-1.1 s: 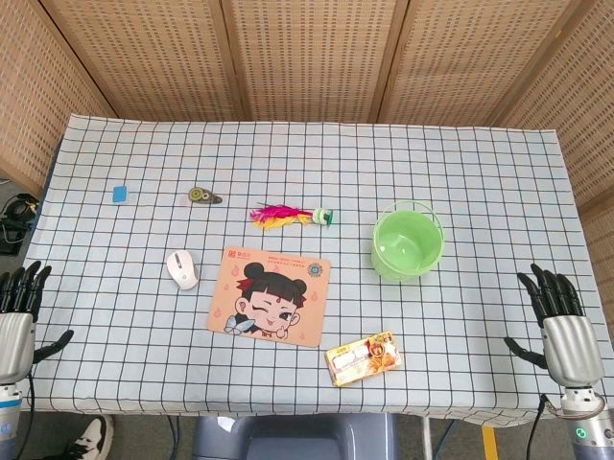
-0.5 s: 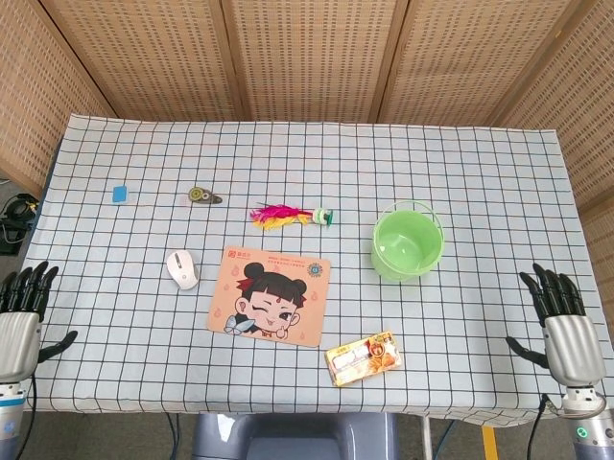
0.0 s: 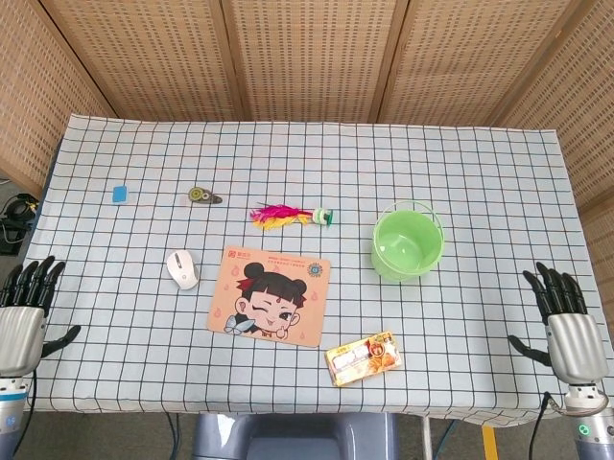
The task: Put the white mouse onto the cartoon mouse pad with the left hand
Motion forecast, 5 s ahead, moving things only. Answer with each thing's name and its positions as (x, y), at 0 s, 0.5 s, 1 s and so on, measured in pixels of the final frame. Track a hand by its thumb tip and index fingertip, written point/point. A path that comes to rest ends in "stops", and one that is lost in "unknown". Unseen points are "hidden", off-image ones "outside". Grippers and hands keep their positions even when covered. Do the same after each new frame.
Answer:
white computer mouse: (182, 269) (182, 269) (182, 269) (182, 269) (183, 269) (185, 268) (204, 266) (240, 280) (263, 290) (271, 291) (271, 291)
left robot hand: (79, 327)/(64, 263) (116, 296)/(132, 239) (140, 285)/(170, 242) (158, 285)/(191, 248) (169, 284)/(199, 252) (177, 282)/(202, 257) (195, 280)/(222, 257) (230, 292)/(257, 278) (250, 302)/(278, 296) (257, 304)/(287, 300) (255, 305)/(289, 298)
right robot hand: (509, 336)/(524, 272) (520, 330)/(537, 265) (531, 324)/(552, 262) (537, 323)/(560, 261) (539, 322)/(563, 260) (541, 321)/(565, 260) (542, 321)/(567, 260) (546, 320)/(573, 259) stops

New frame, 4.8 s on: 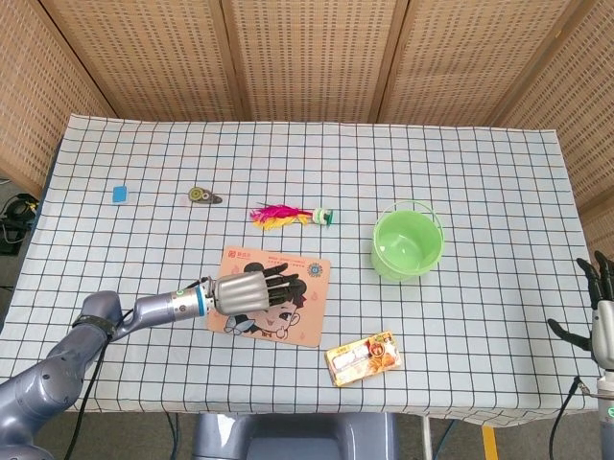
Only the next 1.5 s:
left robot hand: (257, 305)/(292, 298) (251, 305)/(286, 299) (186, 308)/(205, 271) (147, 310)/(156, 255)
right robot hand: (549, 320)/(578, 259) (547, 320)/(575, 260) (534, 325)/(555, 263) (526, 328)/(544, 265)

